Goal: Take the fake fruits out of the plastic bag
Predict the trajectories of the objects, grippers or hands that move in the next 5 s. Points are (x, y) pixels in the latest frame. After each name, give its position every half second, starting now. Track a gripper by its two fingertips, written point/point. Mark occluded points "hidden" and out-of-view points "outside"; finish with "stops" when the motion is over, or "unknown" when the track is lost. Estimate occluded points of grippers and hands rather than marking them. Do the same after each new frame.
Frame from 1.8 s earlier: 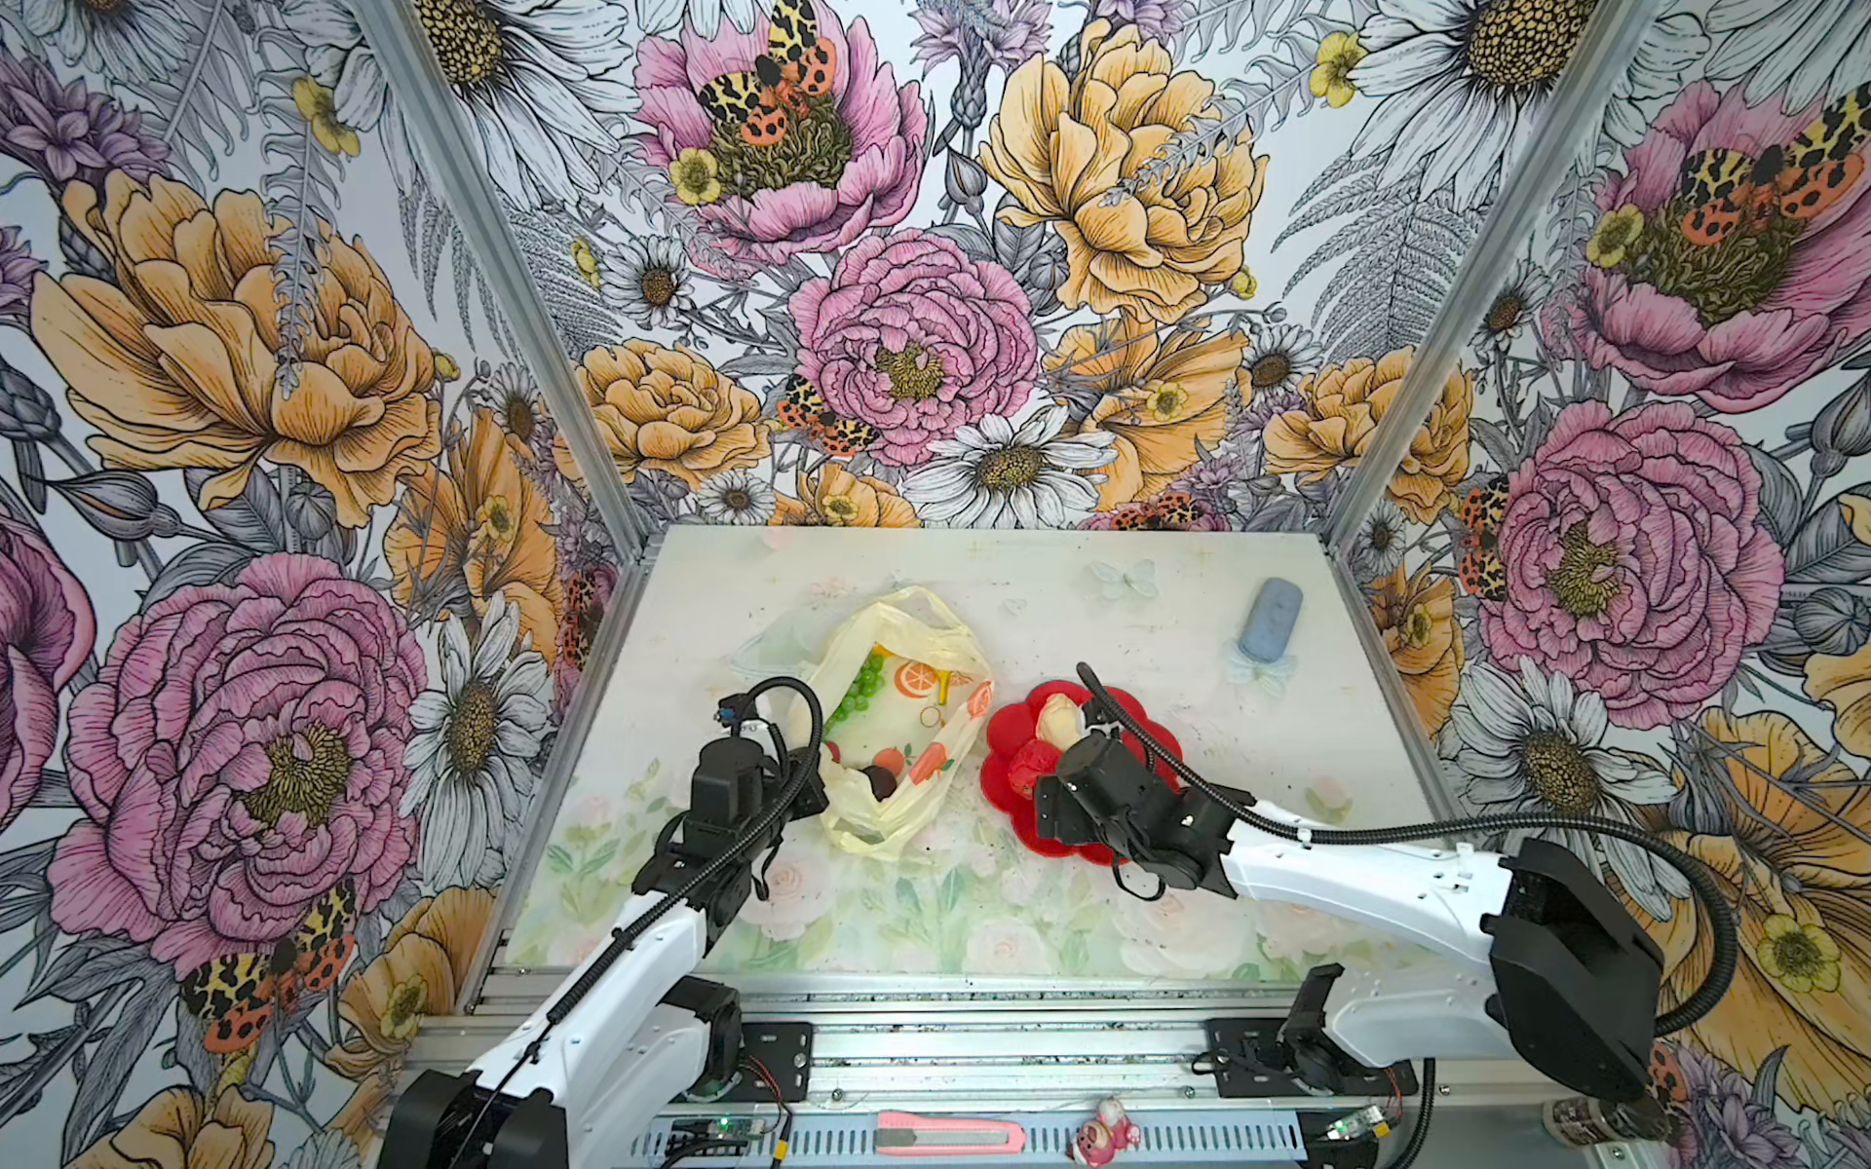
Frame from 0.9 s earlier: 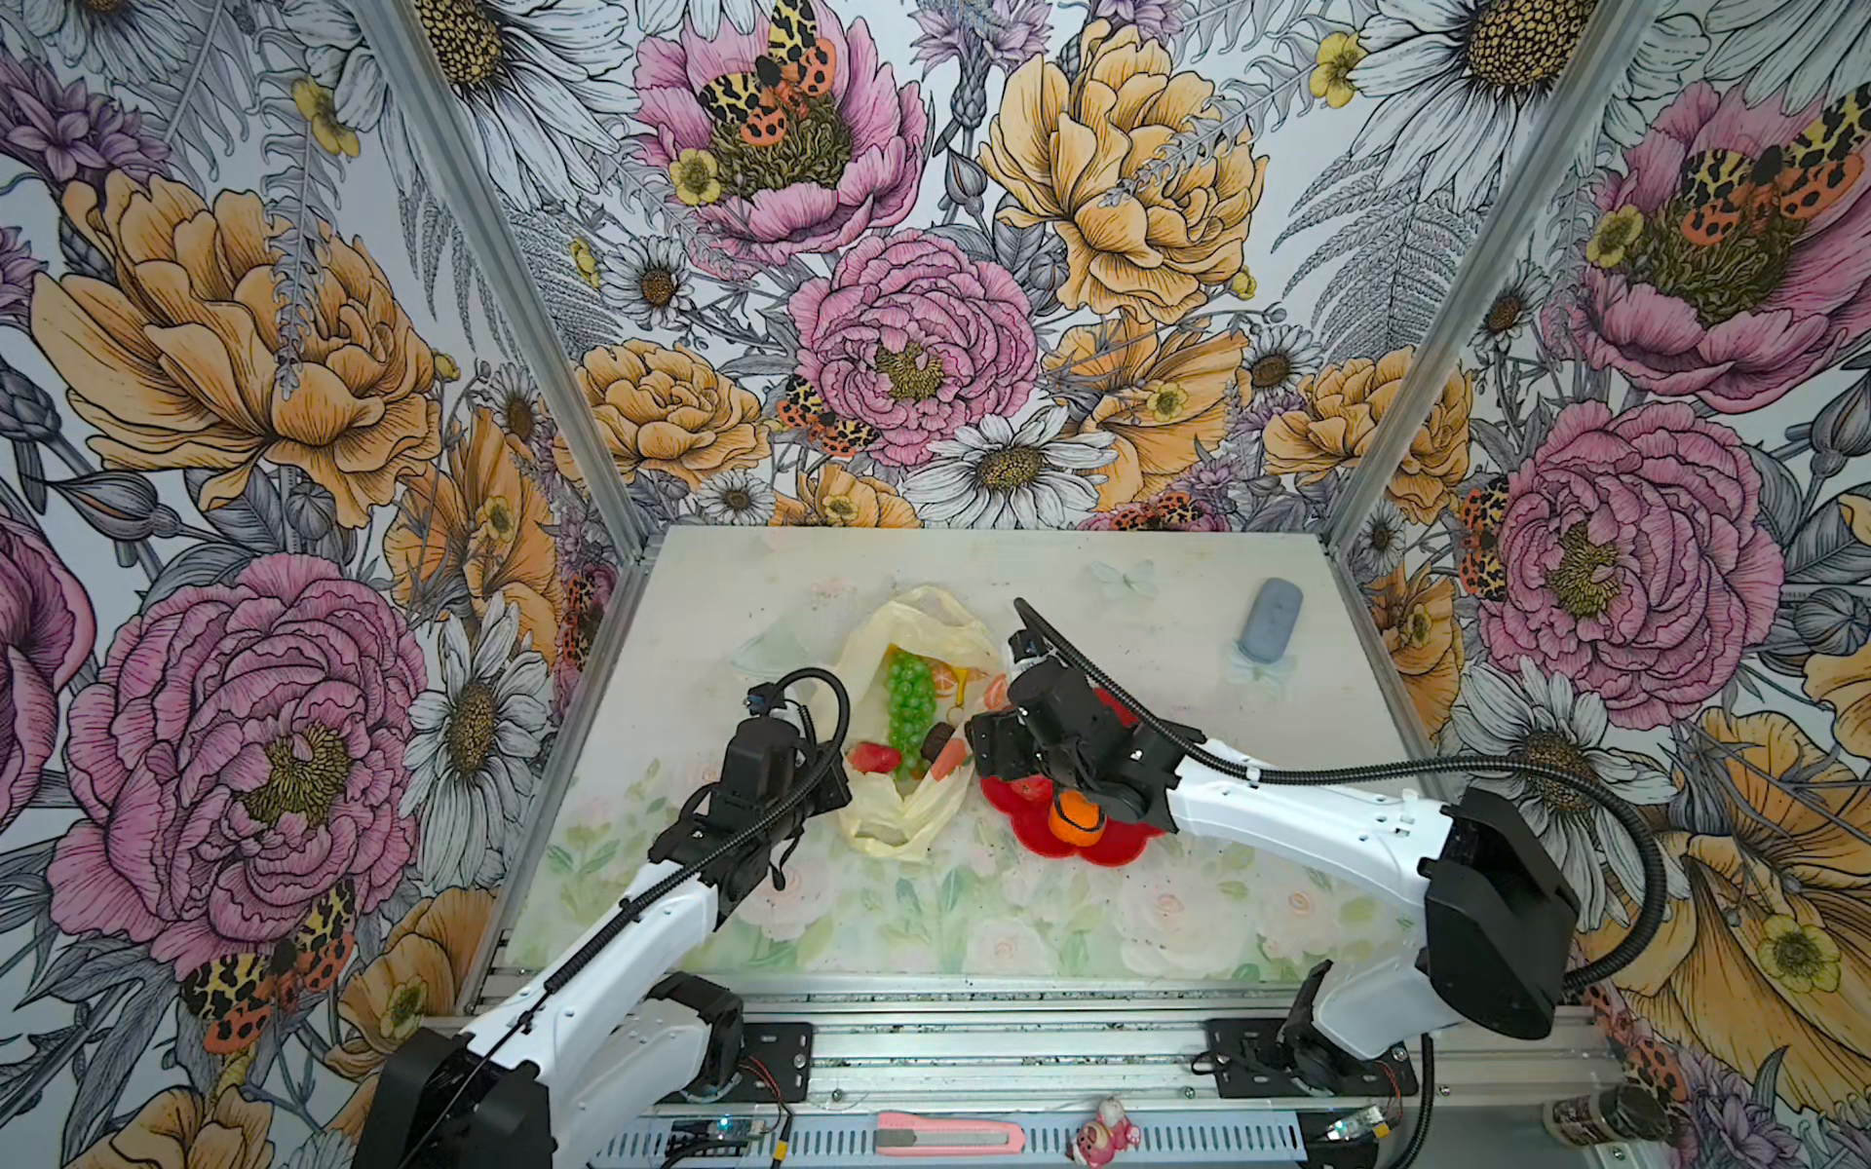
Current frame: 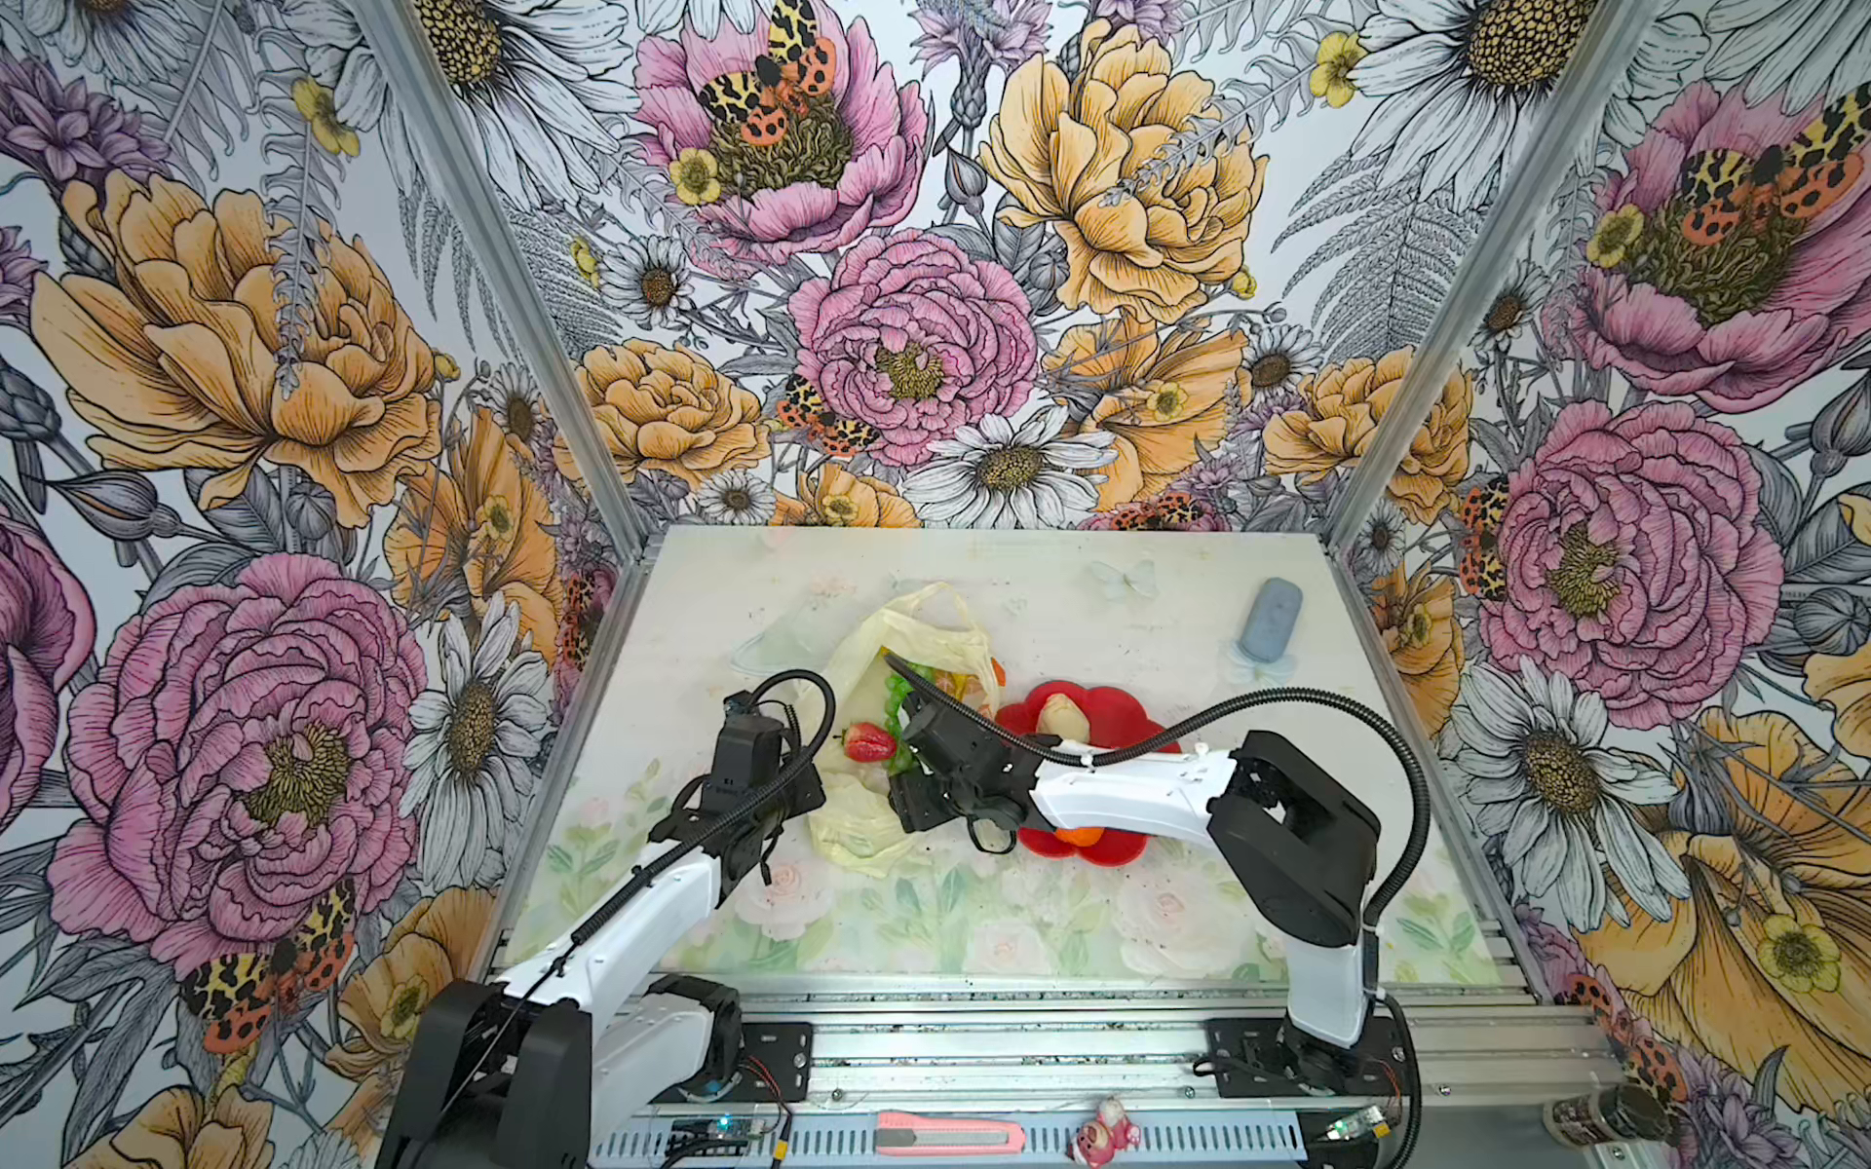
dark purple mangosteen: hidden hidden hidden hidden hidden hidden (973, 705) (1073, 695) (1114, 693) stops
robot's right gripper: (892, 798)/(938, 780) (901, 750)/(949, 738) (899, 743)/(947, 730) (895, 762)/(949, 746) (899, 765)/(945, 750) (900, 756)/(941, 742) (962, 690)/(1004, 686) (1059, 688)/(1099, 697) (1091, 688)/(1126, 706) (1083, 692)/(1116, 712) (1078, 696)/(1115, 717)

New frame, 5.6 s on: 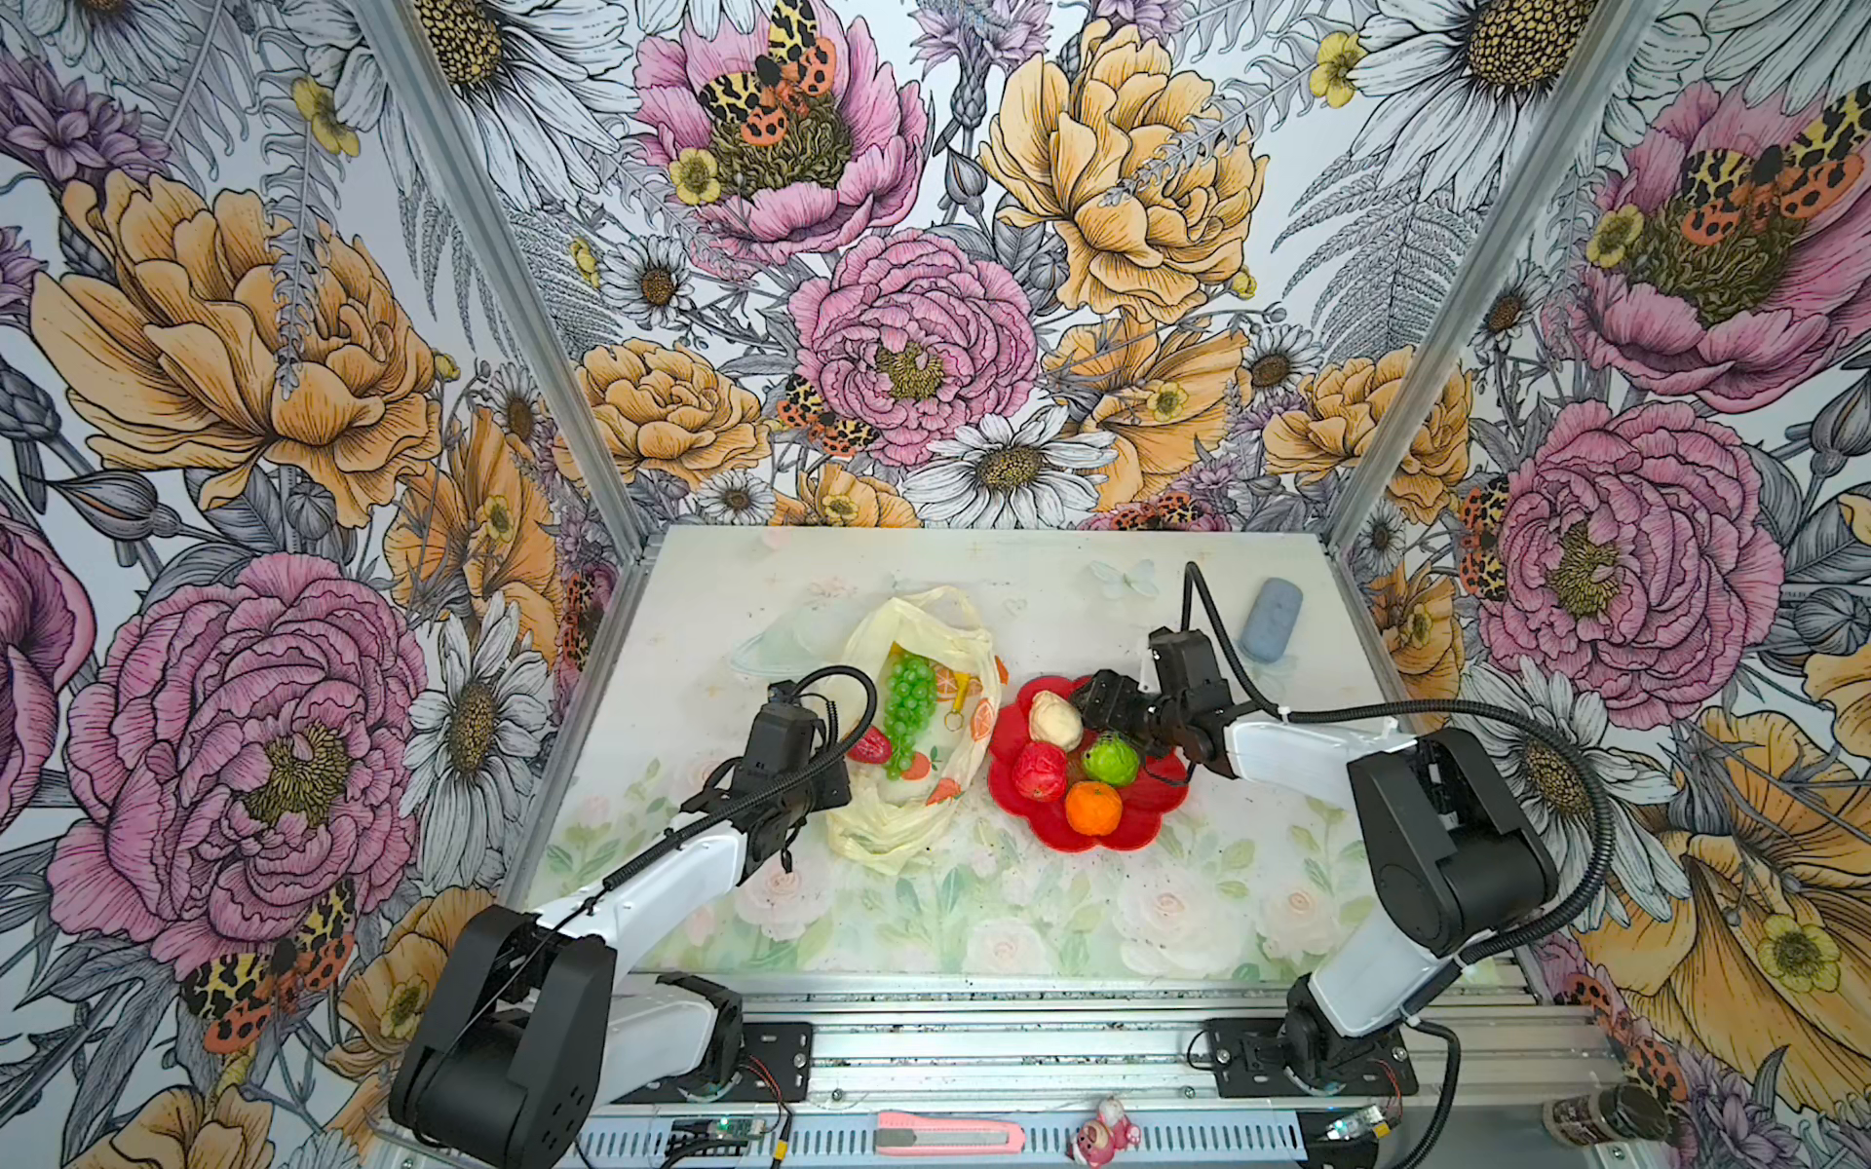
small red and cream peach: (868, 745) (868, 745) (868, 745) (864, 742) (859, 742) (857, 742) hidden hidden hidden (910, 750) (1015, 730)
robot's right gripper: (1074, 697)/(1117, 722) (1091, 689)/(1135, 715) (1075, 678)/(1118, 696) (923, 701)/(963, 695) (856, 732)/(889, 718) (841, 729)/(873, 712) (844, 752)/(877, 738) (841, 754)/(875, 740) (848, 748)/(879, 735) (898, 751)/(929, 738) (996, 719)/(1028, 711)

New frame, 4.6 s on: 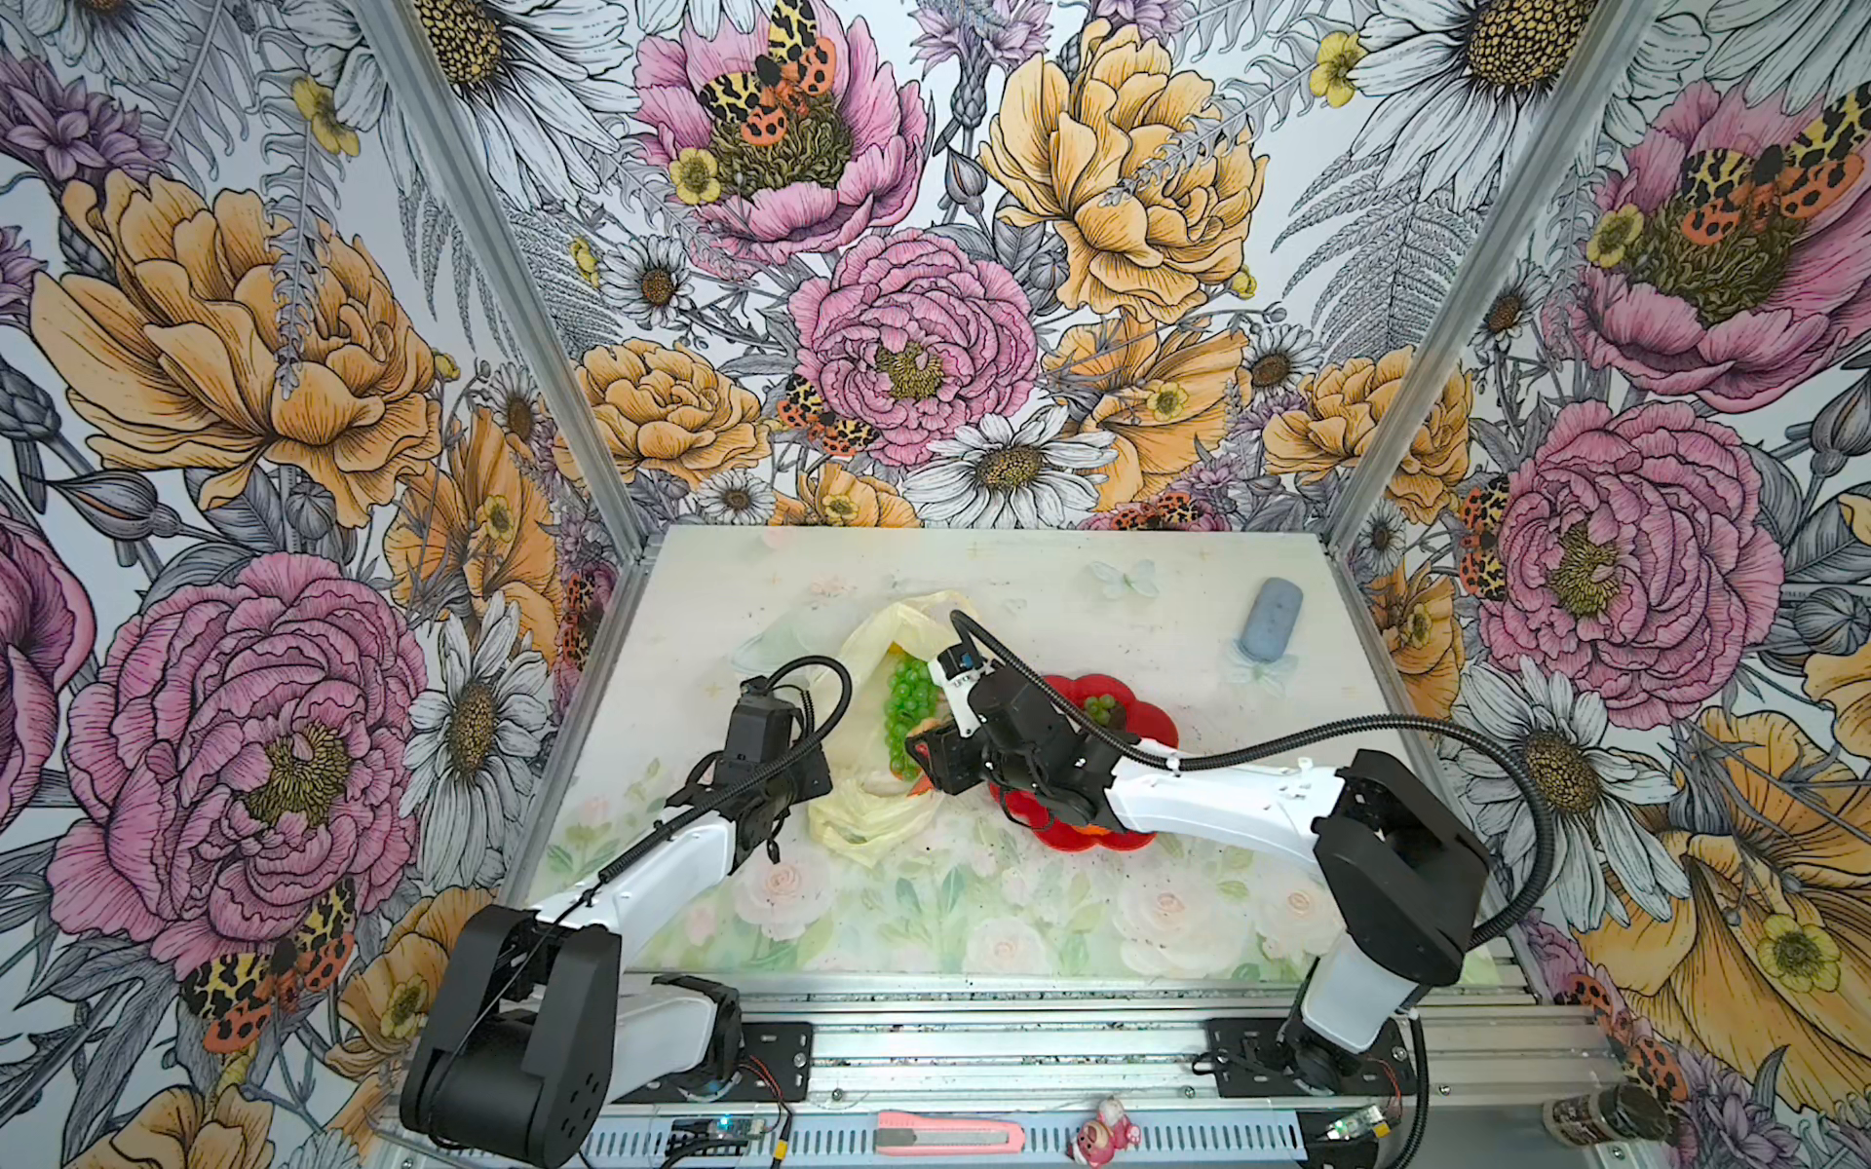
pale yellow plastic bag: (903, 725) (903, 725) (903, 725) (903, 725) (903, 725) (903, 725) (903, 725) (903, 725) (903, 725) (861, 753) (854, 760)
small red and cream peach: (924, 751) (1038, 725) (1070, 734) (1076, 736) (1073, 739) (1073, 739) (1079, 742) hidden hidden hidden hidden
bunch of green grapes: (909, 713) (909, 713) (909, 713) (909, 713) (909, 713) (909, 713) (909, 713) (909, 713) (912, 713) (856, 743) (843, 749)
robot's left gripper: (807, 759)/(809, 759) (808, 759)/(809, 759) (808, 759)/(809, 759) (807, 759)/(809, 759) (808, 759)/(809, 759) (808, 759)/(809, 759) (807, 759)/(809, 759) (812, 757)/(814, 756) (830, 745)/(832, 745) (735, 753)/(737, 752) (791, 778)/(793, 778)
robot's right gripper: (911, 743)/(941, 730) (1017, 716)/(1048, 710) (1049, 728)/(1081, 725) (1055, 728)/(1087, 729) (1050, 731)/(1084, 732) (1048, 731)/(1088, 733) (1063, 714)/(1107, 716) (1011, 696)/(1051, 693) (913, 714)/(944, 706) (893, 710)/(922, 703) (878, 737)/(906, 728)

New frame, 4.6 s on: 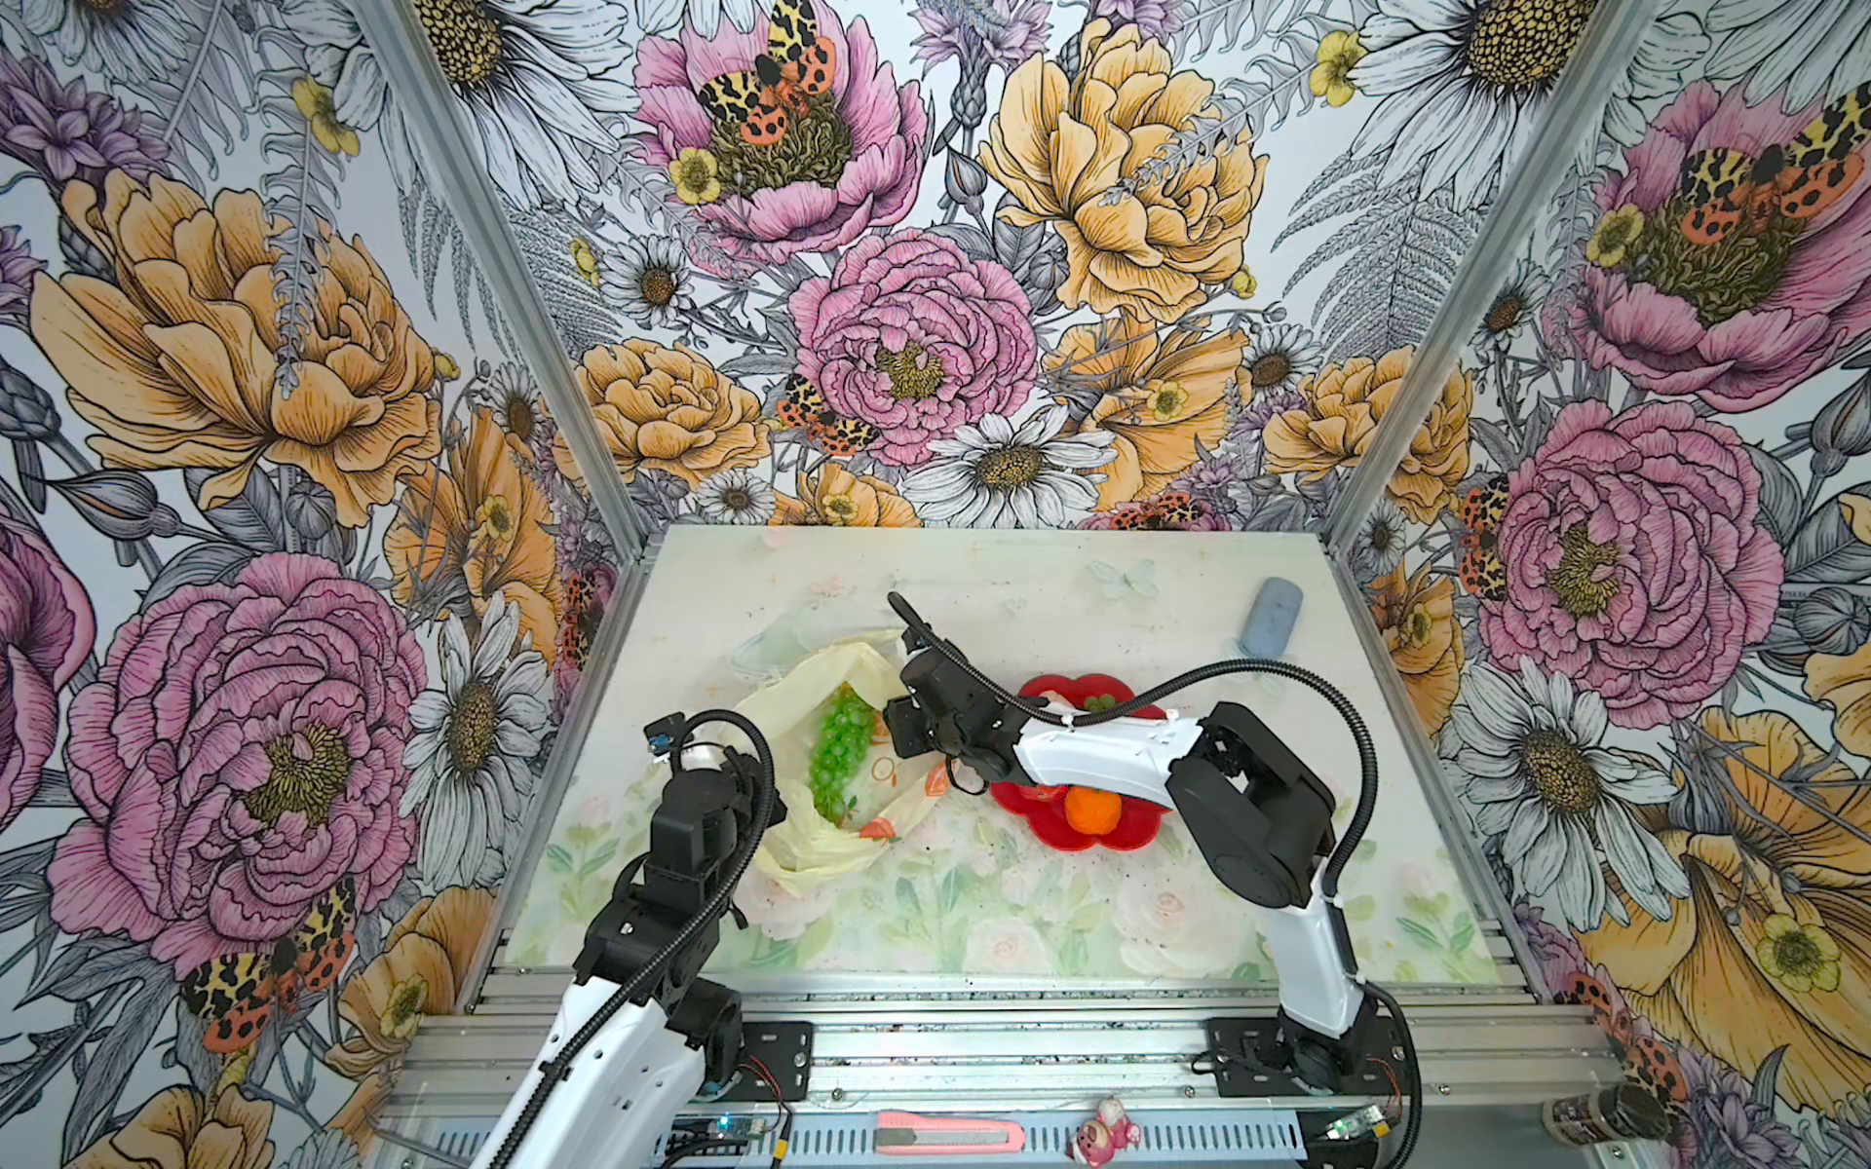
yellow banana: hidden hidden hidden (864, 696) (862, 696) (861, 696) (863, 703) (877, 716) (929, 698) (996, 677) (1084, 660)
robot's left gripper: (747, 756)/(749, 756) (792, 775)/(794, 775) (793, 767)/(795, 767) (794, 766)/(796, 765) (799, 767)/(800, 766) (809, 774)/(811, 773) (805, 766)/(807, 765) (789, 750)/(791, 749) stops
robot's right gripper: (885, 716)/(914, 708) (876, 743)/(905, 733) (876, 765)/(903, 758) (883, 741)/(910, 737) (897, 729)/(910, 727) (907, 725)/(910, 725) (915, 721)/(917, 721) (939, 752)/(941, 751) (976, 737)/(978, 737) (1069, 720)/(1071, 720) (1167, 709)/(1169, 709)

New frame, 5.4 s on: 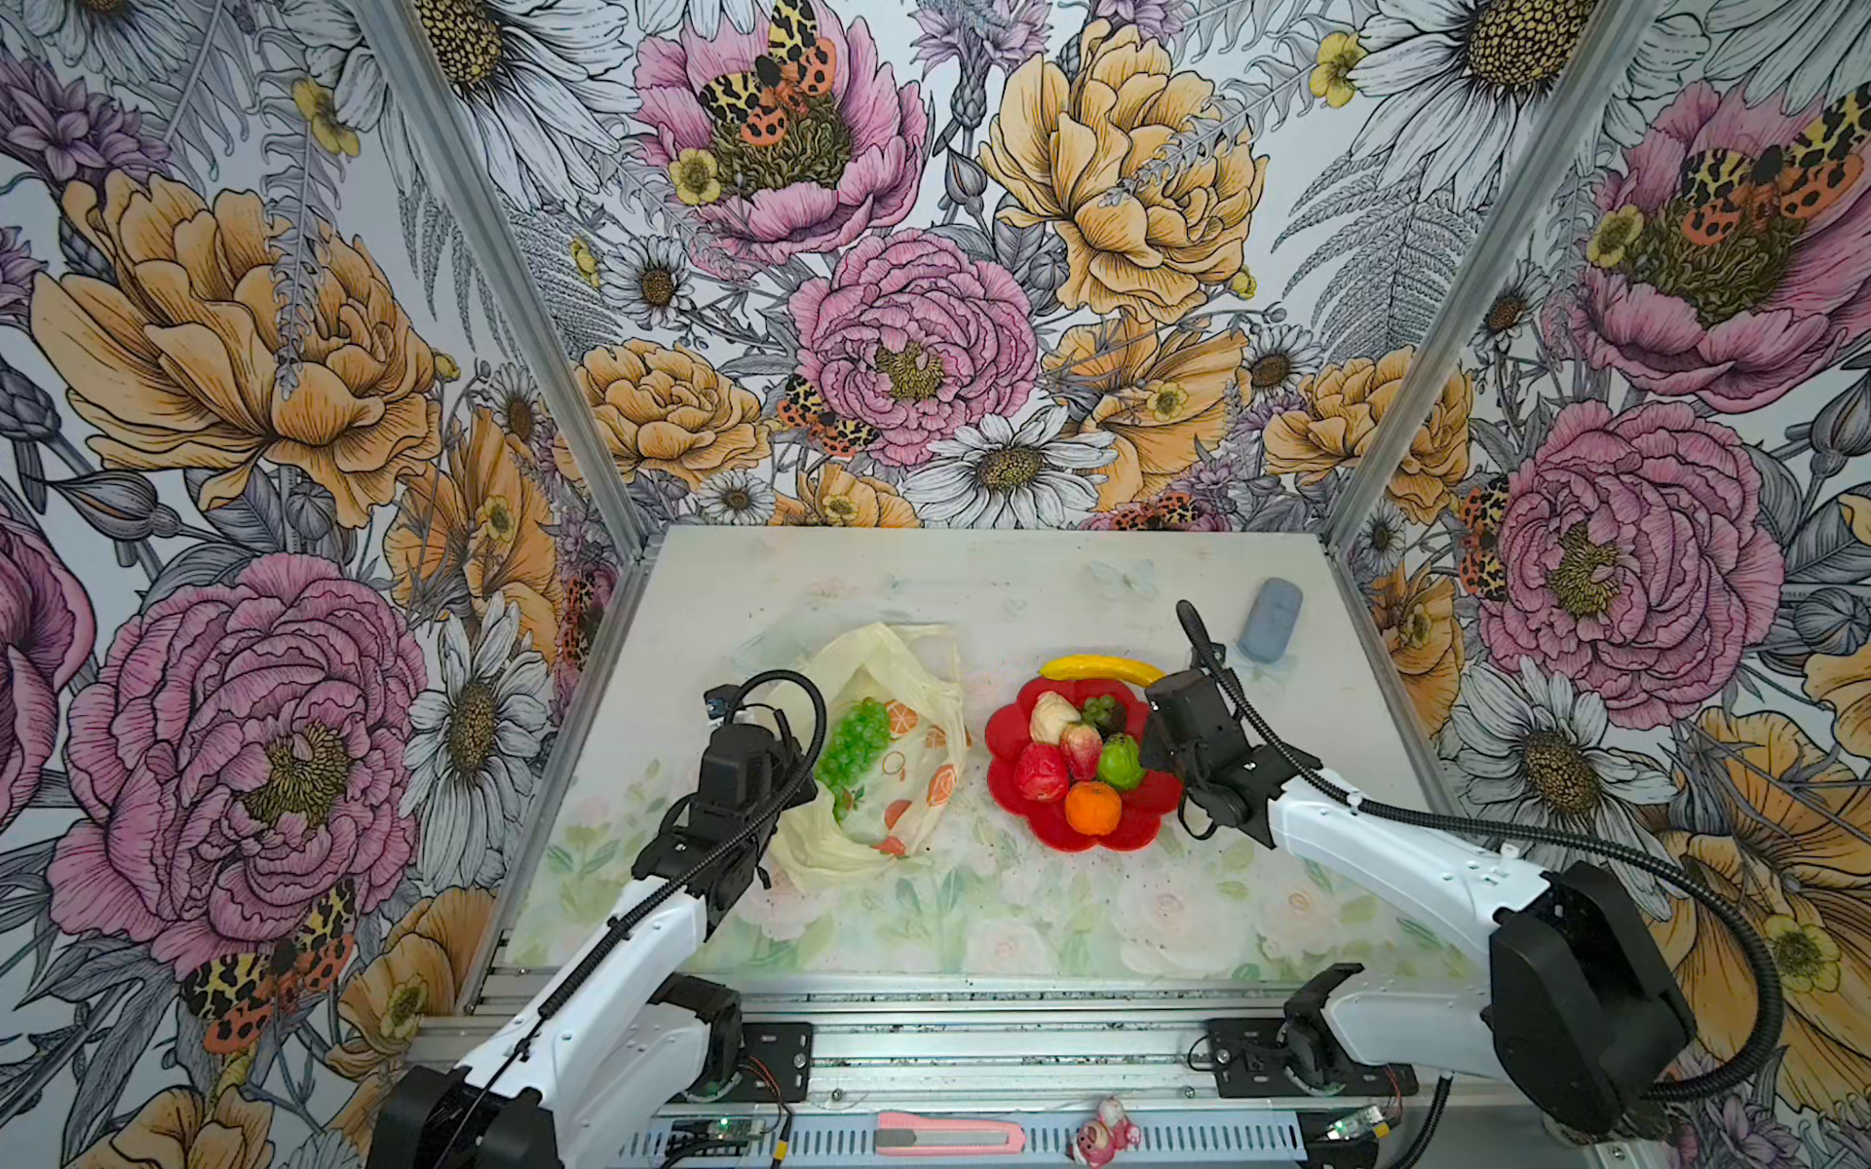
robot's right gripper: (1172, 723)/(1174, 724) (1165, 747)/(1167, 748) (1161, 748)/(1163, 748) (1162, 756)/(1164, 756) (1153, 761)/(1168, 765) (1152, 745)/(1184, 753) (1106, 707)/(1142, 713) (901, 716)/(940, 698) (842, 732)/(873, 701) (830, 720)/(854, 694) (832, 701)/(852, 680)

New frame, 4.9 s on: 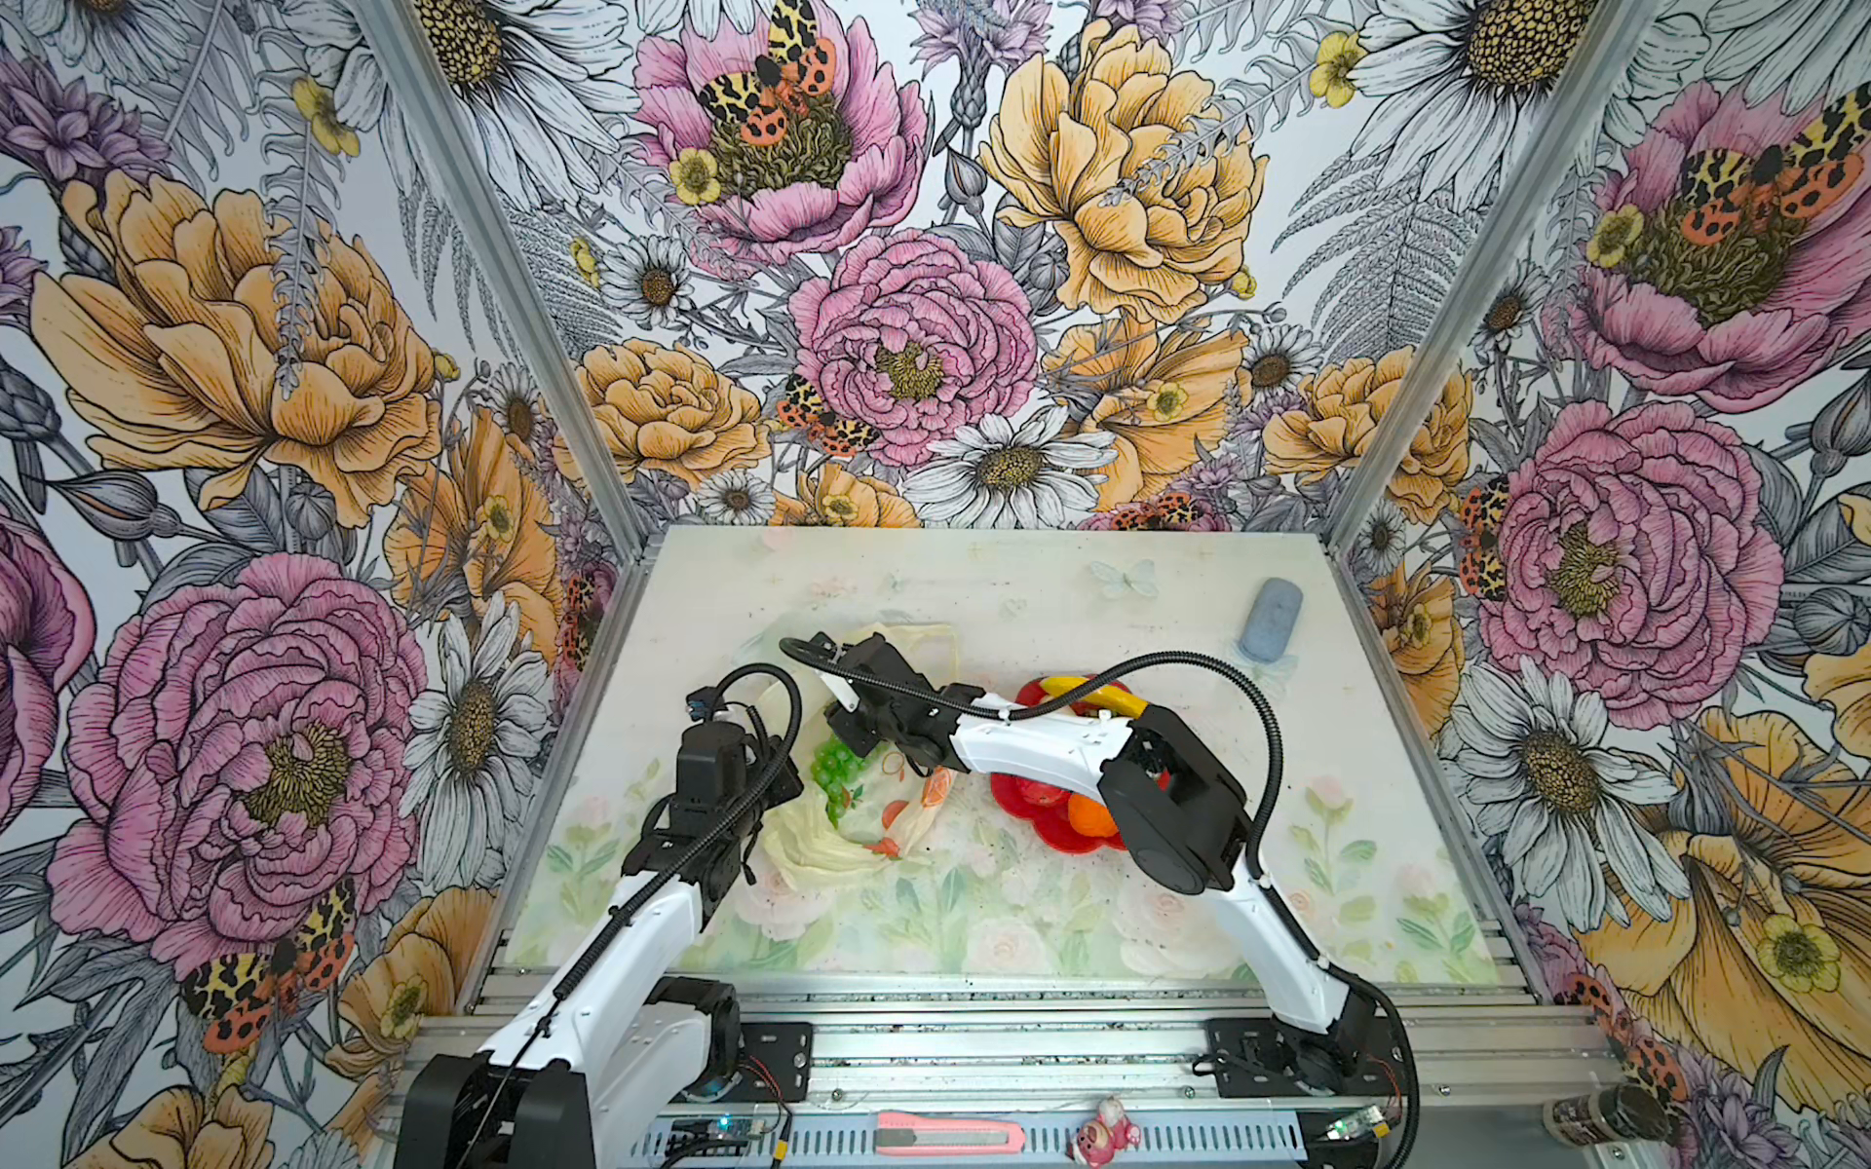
bunch of green grapes: (845, 757) (845, 757) (845, 757) (849, 756) (861, 755) (867, 753) (867, 750) (867, 746) (878, 733) (917, 694) (959, 690)
robot's right gripper: (832, 707)/(854, 685) (833, 702)/(856, 681) (827, 709)/(860, 676) (844, 698)/(861, 683) (858, 681)/(872, 673) (865, 675)/(874, 670) (872, 670)/(874, 669) (872, 665)/(873, 664) (880, 653)/(881, 652) (903, 631)/(904, 630) (962, 608)/(964, 607)

